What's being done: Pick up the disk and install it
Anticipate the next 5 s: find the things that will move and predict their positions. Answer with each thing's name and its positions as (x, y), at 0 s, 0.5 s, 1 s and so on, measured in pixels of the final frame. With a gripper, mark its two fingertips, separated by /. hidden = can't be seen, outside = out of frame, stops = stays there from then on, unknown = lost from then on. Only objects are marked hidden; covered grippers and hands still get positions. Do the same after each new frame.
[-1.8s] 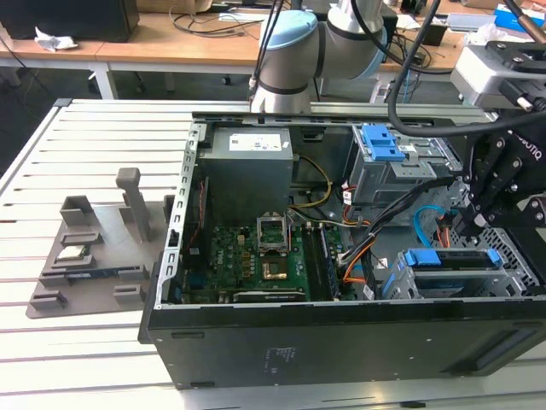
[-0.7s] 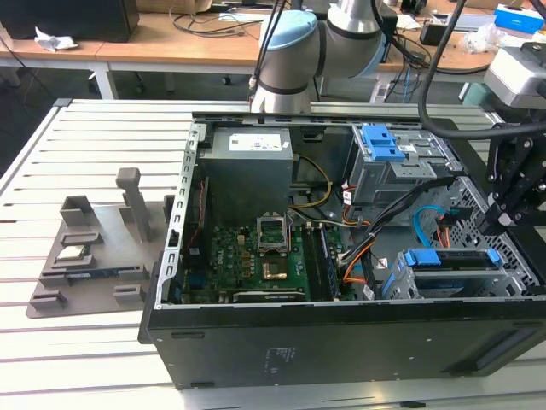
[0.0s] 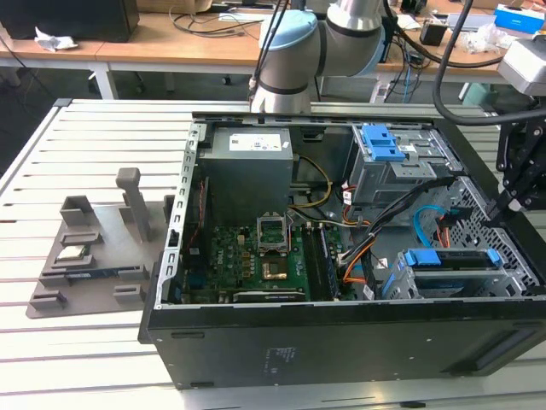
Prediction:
black robot gripper: (485, 214)/(492, 220) (481, 210)/(487, 217) (472, 207)/(478, 214) (461, 203)/(466, 210) (458, 205)/(463, 213) (455, 208)/(461, 216) (452, 213)/(458, 220) (453, 216)/(459, 223) (454, 220)/(460, 227) (456, 224)/(460, 230) (457, 227)/(461, 233)

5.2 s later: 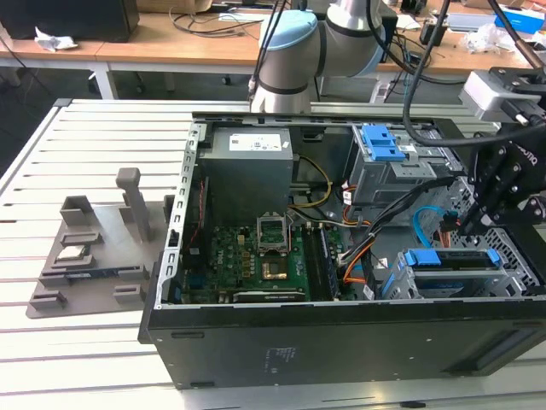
power cable with orange wires: (449, 231) (452, 233) (454, 235) (457, 237) stops
black robot gripper: (457, 229)/(462, 235) (459, 235)/(464, 241) (461, 241)/(466, 247) (463, 248)/(468, 254) (463, 251)/(468, 257) (463, 251)/(468, 257) (463, 253)/(468, 259) (467, 247)/(472, 253) (472, 235)/(478, 241) (477, 225)/(483, 232) (477, 224)/(483, 231)

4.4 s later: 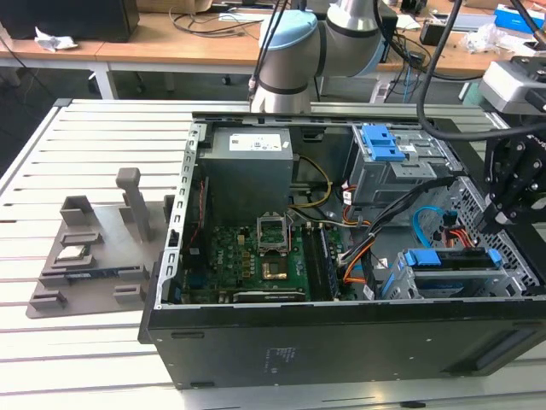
black robot gripper: (477, 225)/(483, 232) (477, 224)/(483, 231) (477, 223)/(483, 230) (478, 222)/(484, 229) (478, 220)/(485, 231) (477, 218)/(488, 233) (476, 214)/(492, 235) (478, 208)/(494, 230) (478, 204)/(495, 227) (478, 203)/(493, 225) (467, 203)/(481, 225)

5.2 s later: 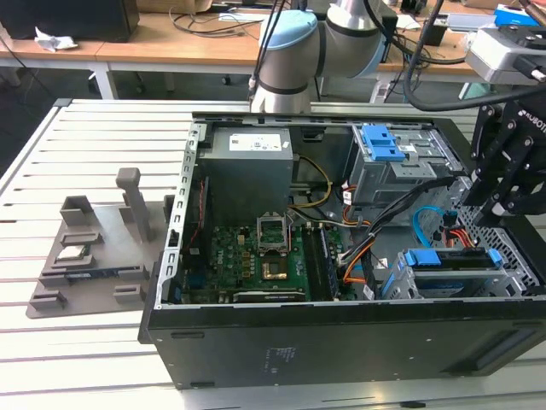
black robot gripper: (464, 204)/(479, 225) (456, 204)/(470, 225) (449, 203)/(462, 224) (444, 201)/(456, 221) (438, 198)/(449, 218) (438, 205)/(447, 222) (438, 212)/(445, 226) (439, 219)/(446, 232) (440, 225)/(447, 238) (442, 231)/(449, 244) (444, 238)/(450, 249)

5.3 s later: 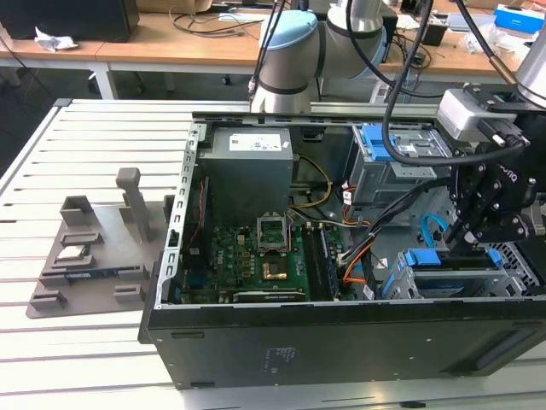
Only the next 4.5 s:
black robot gripper: (444, 242)/(451, 253) (445, 244)/(452, 255) (445, 246)/(452, 257) (447, 241)/(454, 251) (450, 234)/(456, 244) (452, 228)/(458, 237) (454, 222)/(460, 231) (457, 219)/(463, 227) (460, 215)/(466, 223) (462, 213)/(468, 221)

